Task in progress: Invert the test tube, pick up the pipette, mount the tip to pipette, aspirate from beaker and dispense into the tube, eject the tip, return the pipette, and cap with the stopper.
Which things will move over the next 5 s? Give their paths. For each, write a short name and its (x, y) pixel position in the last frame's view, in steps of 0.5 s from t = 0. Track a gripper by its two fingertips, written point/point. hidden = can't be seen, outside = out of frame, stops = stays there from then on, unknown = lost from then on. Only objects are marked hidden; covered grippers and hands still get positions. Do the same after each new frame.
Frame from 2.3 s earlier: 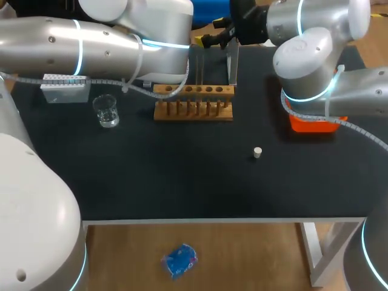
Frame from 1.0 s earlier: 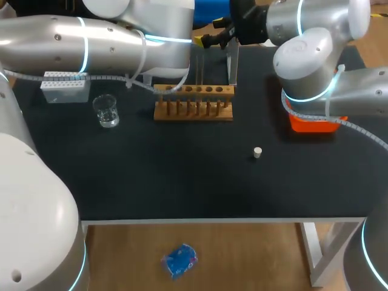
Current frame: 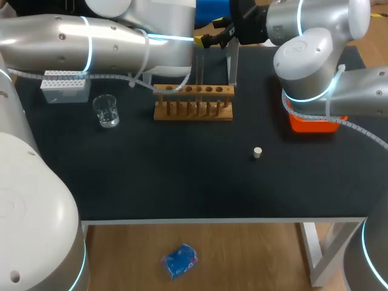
robot's left gripper: (151, 7)/(159, 8) (151, 11)/(159, 11) (152, 12)/(159, 12) (151, 13)/(160, 13) (147, 12)/(164, 13) (142, 15)/(170, 16) (148, 17)/(176, 22) (157, 29)/(181, 43) (165, 29)/(183, 48) (166, 30)/(177, 50) (176, 35)/(182, 53)
robot's right gripper: (194, 39)/(210, 25) (194, 40)/(210, 25) (195, 40)/(210, 25) (195, 40)/(210, 25) (195, 40)/(210, 25) (195, 40)/(210, 25) (201, 38)/(215, 22) (222, 49)/(230, 31) (233, 49)/(239, 30) (241, 58)/(247, 40) (261, 83)/(266, 63)

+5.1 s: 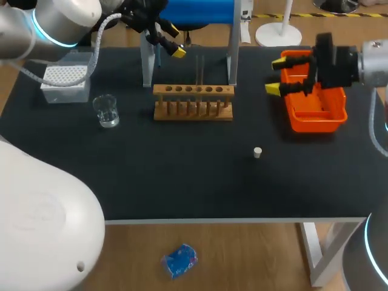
robot's right gripper: (264, 88)/(270, 68) (273, 107)/(277, 86) (275, 110)/(279, 89) (276, 127)/(280, 104) (280, 158)/(286, 136) (275, 167)/(282, 146) (271, 166)/(278, 146) (267, 168)/(275, 147) (261, 169)/(270, 148) (255, 166)/(265, 145) (253, 162)/(262, 144)

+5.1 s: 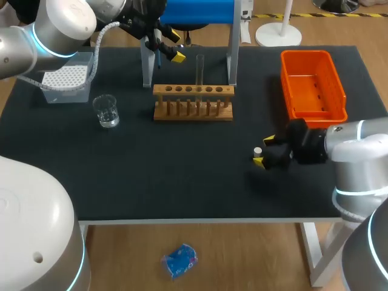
small white stopper: (258, 152) (258, 152) (258, 152) (258, 152) (258, 150) (258, 142) (258, 133) (256, 117) (252, 96) (250, 83) (238, 66)
robot's right gripper: (253, 161)/(262, 144) (252, 157)/(258, 145) (251, 155)/(256, 146) (251, 154)/(255, 146) (252, 152)/(254, 148) (252, 150)/(254, 146) (252, 136)/(254, 131) (255, 116)/(255, 111) (247, 88)/(247, 83) (247, 86)/(247, 82) (236, 65)/(235, 61)

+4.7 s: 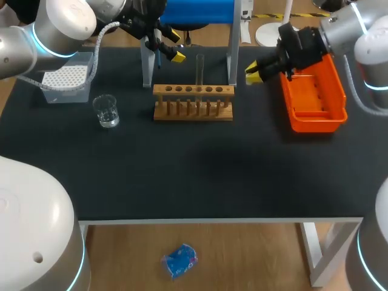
small white stopper: (249, 79) (231, 58) (218, 54) (205, 50) (202, 50) stops
robot's right gripper: (245, 79)/(244, 75) (226, 59)/(225, 54) (210, 50)/(209, 45) (200, 50)/(199, 45) (197, 50)/(196, 45) (195, 51)/(195, 46) (195, 49)/(194, 45) (195, 50)/(194, 45) (195, 52)/(194, 48) (195, 50)/(195, 46) (195, 49)/(194, 45)

